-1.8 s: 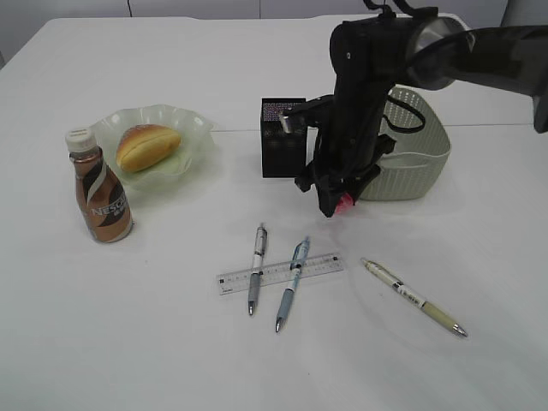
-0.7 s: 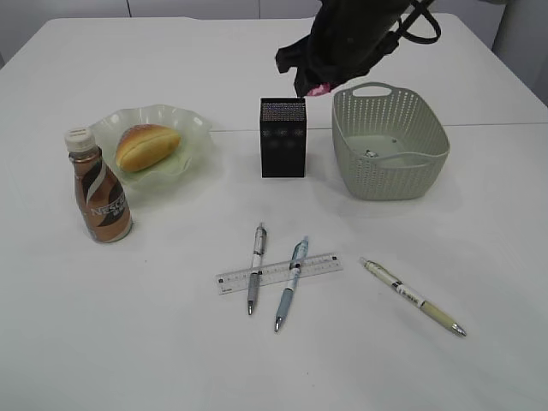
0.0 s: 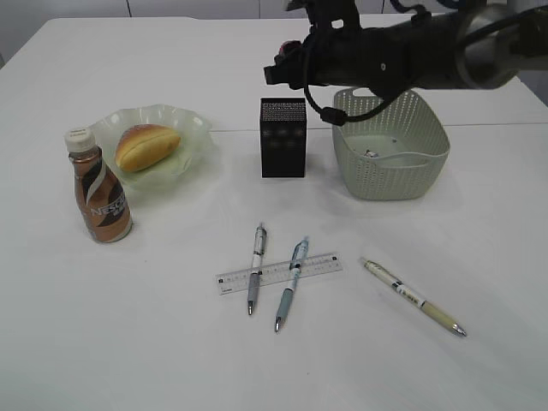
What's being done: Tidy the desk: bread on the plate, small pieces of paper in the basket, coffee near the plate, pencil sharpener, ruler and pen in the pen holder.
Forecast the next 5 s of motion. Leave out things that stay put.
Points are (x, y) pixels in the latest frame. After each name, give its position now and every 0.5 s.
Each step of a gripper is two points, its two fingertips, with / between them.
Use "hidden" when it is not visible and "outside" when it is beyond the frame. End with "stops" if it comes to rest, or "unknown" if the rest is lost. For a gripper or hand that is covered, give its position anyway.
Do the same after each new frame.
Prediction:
pink pencil sharpener: (289, 50) (283, 51) (281, 67) (281, 76) (283, 76) (285, 77) (285, 80) (285, 82) (285, 82) (288, 85) hidden
robot's right gripper: (282, 64)/(303, 58) (274, 67)/(294, 60) (271, 88)/(290, 82) (276, 83)/(296, 76) (278, 82)/(298, 75) (276, 89)/(296, 82) stops

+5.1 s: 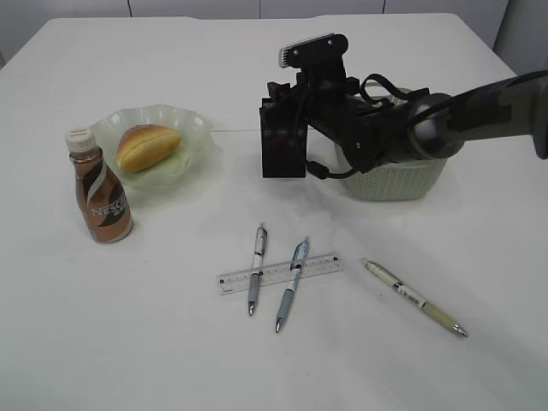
robot's left gripper: outside outside outside outside outside outside outside outside/(10, 273) (30, 212)/(56, 239) (160, 77)/(188, 95) (215, 171)/(232, 190)
robot's right gripper: (275, 91)/(299, 83) (274, 83)/(300, 75) (296, 34)/(326, 25) (332, 61)/(363, 51) (363, 129)/(394, 117) (375, 147)/(409, 137) (362, 147)/(400, 142) (396, 192)/(437, 186) (460, 246)/(506, 237) (477, 234)/(524, 225) (488, 228)/(535, 218)

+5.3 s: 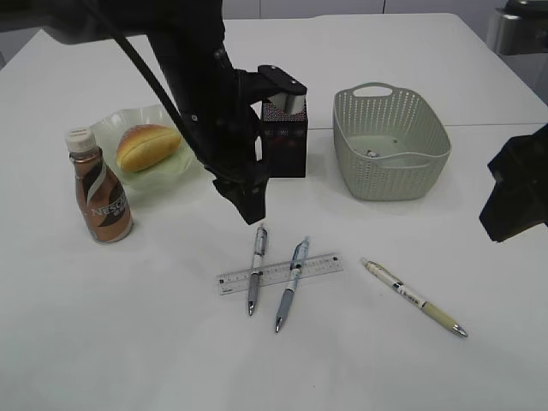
robot's left gripper: (241, 196)/(256, 216) (252, 235)/(266, 260) (269, 237)/(281, 263) (271, 251)/(286, 281) (267, 246)/(280, 277) (267, 250)/(280, 281) (267, 250)/(279, 282) (264, 249)/(276, 281) stops

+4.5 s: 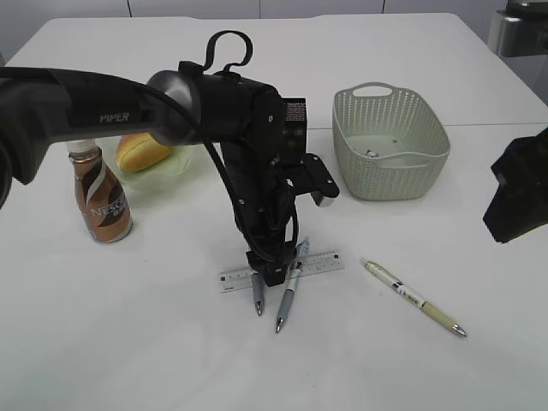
clear plastic ruler: (282, 271) (283, 271) (283, 271) (285, 271) (284, 271) (283, 268) (281, 263) (280, 258) (283, 248) (289, 195) (283, 147)
robot's left gripper: (264, 247)/(276, 279) (264, 247)/(276, 279) (265, 246)/(276, 278) (270, 247)/(282, 279) (271, 244)/(285, 278) (270, 250)/(284, 284) (270, 256)/(278, 276) (270, 260)/(275, 275) (275, 244)/(282, 259) (294, 193)/(308, 202) (277, 150)/(296, 153)

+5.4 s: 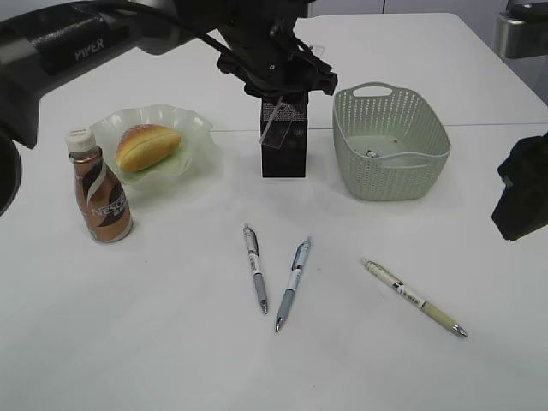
clear plastic ruler: (292, 97) (301, 66) (310, 36) (271, 24) (232, 13) hidden hidden hidden hidden hidden (289, 18)
robot's left gripper: (285, 98)/(303, 101) (310, 27)/(328, 32) (313, 23)/(330, 28) (286, 32)/(304, 38) (237, 2)/(258, 8) outside outside outside outside outside (288, 1)/(306, 4)
robot's right gripper: (507, 226)/outside (512, 224)/outside (516, 222)/outside (517, 222)/outside (517, 222)/outside (518, 222)/outside (517, 221)/outside (517, 221)/outside (523, 218)/outside (531, 215)/outside (535, 213)/outside

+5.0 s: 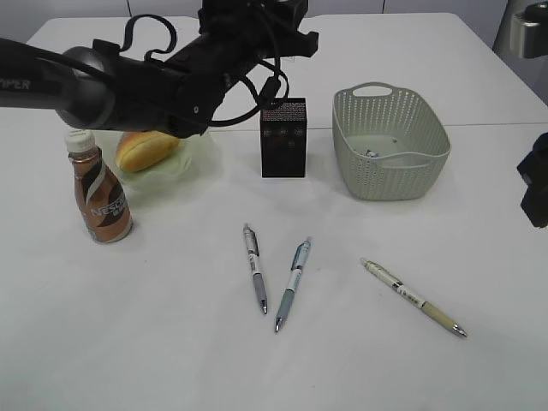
clear plastic ruler: (289, 15) (285, 37) (279, 47) (285, 57) (288, 66) (289, 82) (293, 112) (289, 126) stops
robot's left gripper: outside (278, 28)/(296, 32) (280, 40)/(297, 43) (282, 60)/(298, 64) (285, 71)/(301, 74) (285, 75)/(302, 78) (280, 74)/(300, 77) (278, 63)/(299, 67) (247, 10)/(270, 15) outside (44, 21)/(73, 26)
robot's right gripper: (535, 213)/outside (536, 214)/outside (536, 215)/outside (536, 214)/outside (535, 213)/outside (534, 212)/outside (534, 212)/outside (534, 212)/outside (534, 212)/outside (510, 235)/outside (436, 254)/(470, 235)

